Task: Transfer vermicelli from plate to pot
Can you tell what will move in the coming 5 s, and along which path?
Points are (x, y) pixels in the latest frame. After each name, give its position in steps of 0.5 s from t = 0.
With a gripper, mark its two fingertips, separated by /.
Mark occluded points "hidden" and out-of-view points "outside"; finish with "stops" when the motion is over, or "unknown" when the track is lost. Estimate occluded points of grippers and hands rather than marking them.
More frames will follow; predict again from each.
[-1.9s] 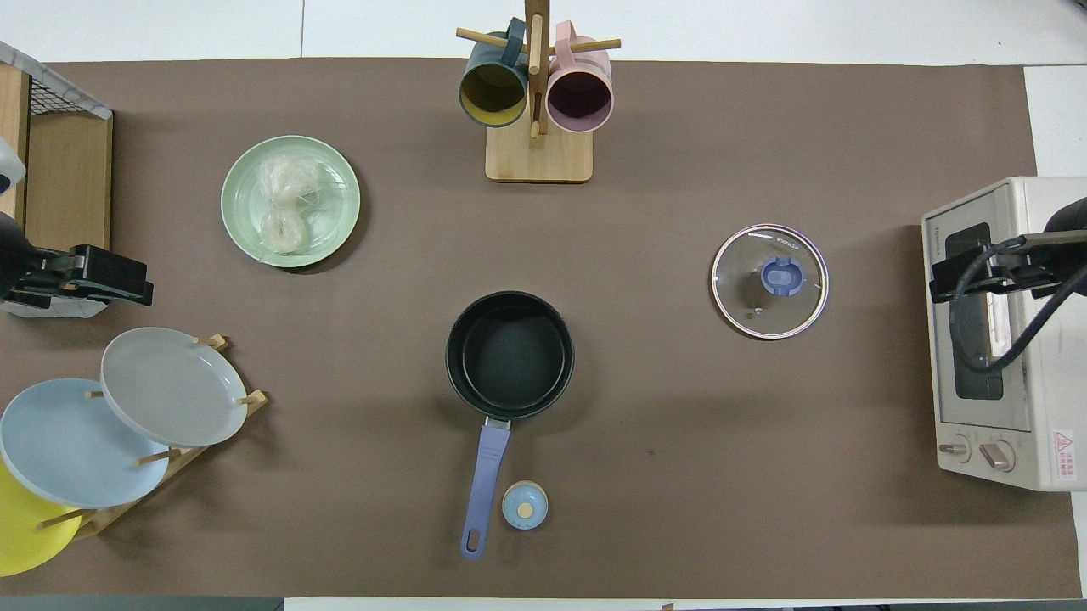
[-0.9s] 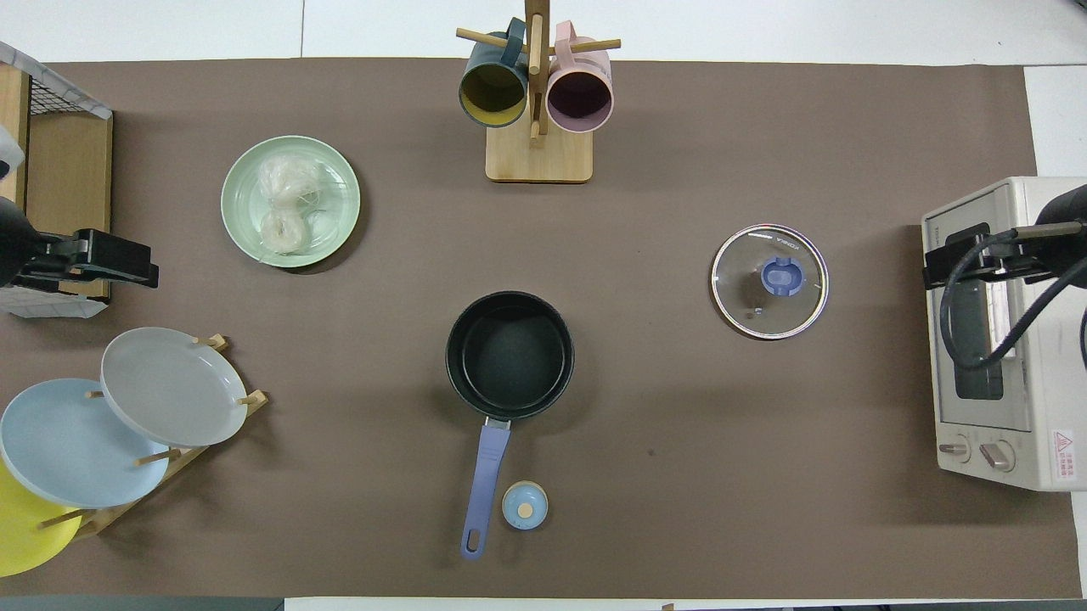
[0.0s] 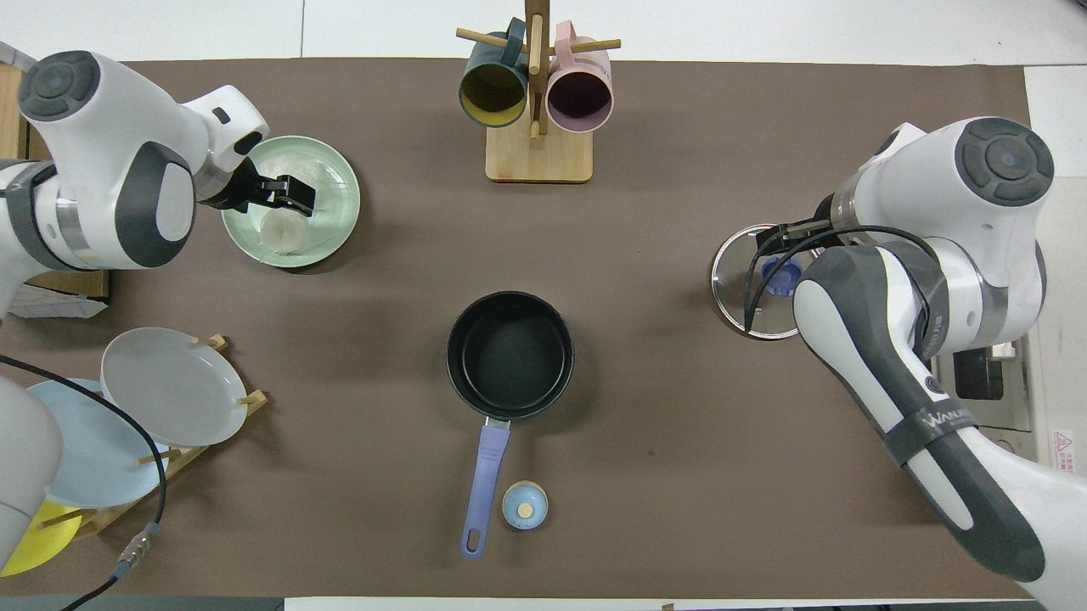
white vermicelli bundle: (287, 202) (287, 202) (291, 201) (293, 198) (343, 236) (471, 343) (498, 364) (499, 359) stops
glass lid with blue knob: (769, 282) (769, 282) (769, 282) (769, 282) (770, 279) (773, 274) (765, 281) (737, 291) (723, 294) (660, 300) (567, 325)
robot's left gripper: (311, 206)/(252, 201) (316, 223)/(260, 212) (297, 218)/(277, 214) (274, 195)/(259, 195) (342, 249)/(322, 252) (484, 368)/(465, 369) (501, 381)/(484, 382) (500, 368)/(484, 370) (509, 361)/(461, 368) (316, 269)/(236, 280) (232, 257)/(144, 264)
robot's right gripper: (829, 239)/(765, 250) (807, 255)/(747, 264) (806, 266)/(746, 274) (797, 269)/(752, 277) (797, 265)/(756, 273) (807, 255)/(761, 265) (807, 260)/(757, 273) (760, 275)/(709, 285) (756, 276)/(705, 285) (668, 290)/(616, 295) (554, 337)/(504, 340)

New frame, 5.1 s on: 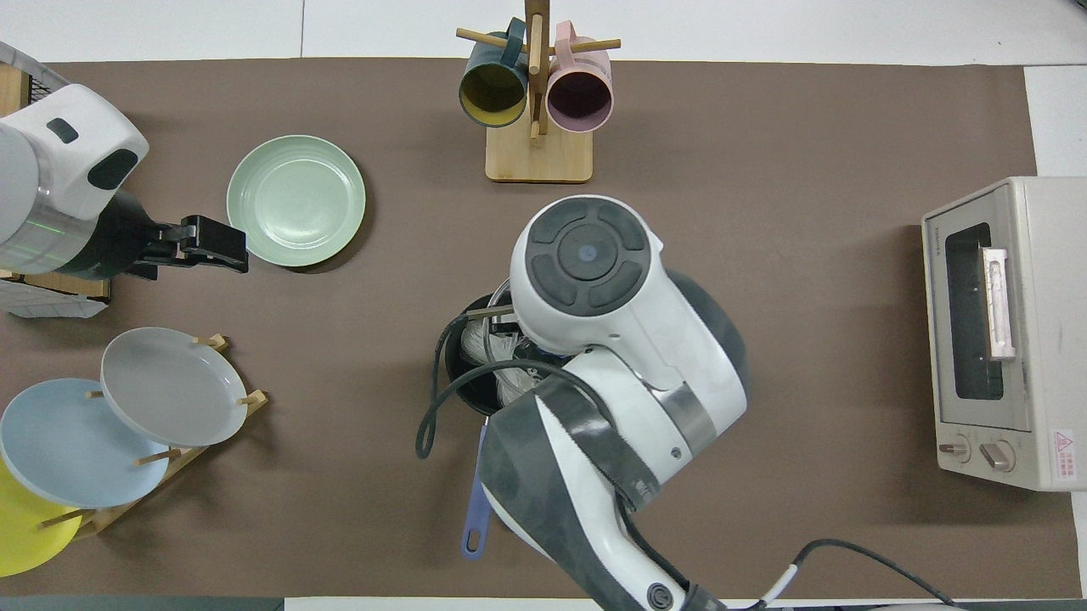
glass lid with blue knob: (547, 333) hidden hidden hidden hidden hidden hidden hidden (510, 353) stops
robot's left gripper: (225, 257)/(136, 264) (220, 265)/(128, 271) (179, 265)/(82, 269) (175, 267)/(79, 270) (184, 268)/(90, 274) (190, 272)/(95, 278) stops
robot's right gripper: (538, 345)/(488, 349) (527, 353)/(479, 357) (525, 346)/(479, 349) (530, 343)/(483, 347) (533, 343)/(487, 348) (534, 345)/(487, 348) (535, 346)/(488, 349) (562, 321)/(493, 321) (709, 250)/(629, 246) (943, 256)/(848, 254) (1006, 271)/(915, 274)

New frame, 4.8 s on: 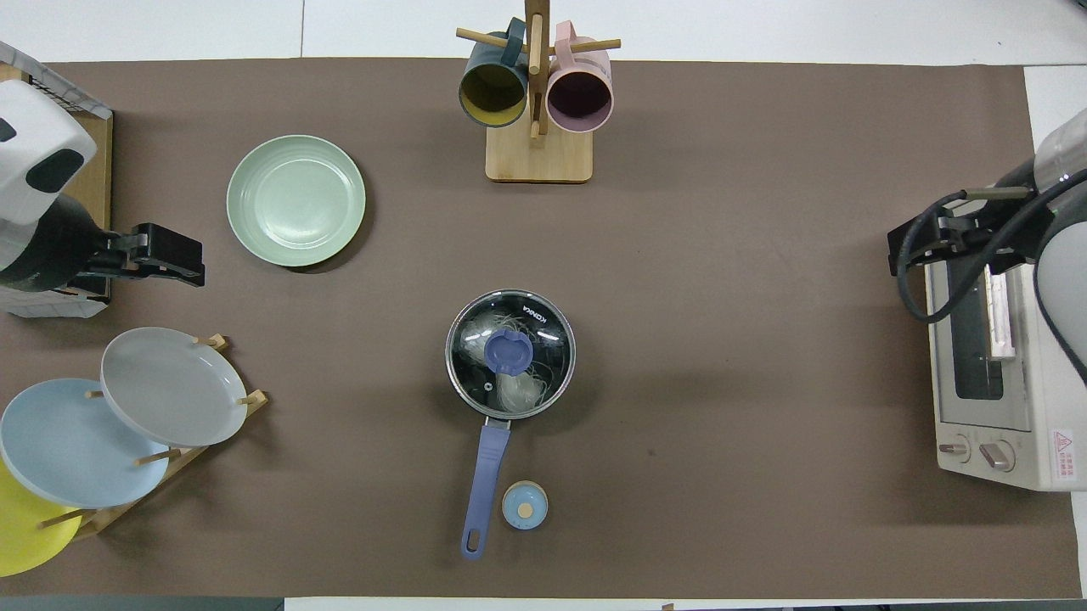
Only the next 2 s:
robot's right gripper: (989, 264)/(896, 265) (1005, 291)/(913, 296) (1016, 291)/(924, 299) (1042, 283)/(948, 287) (1042, 279)/(948, 284)

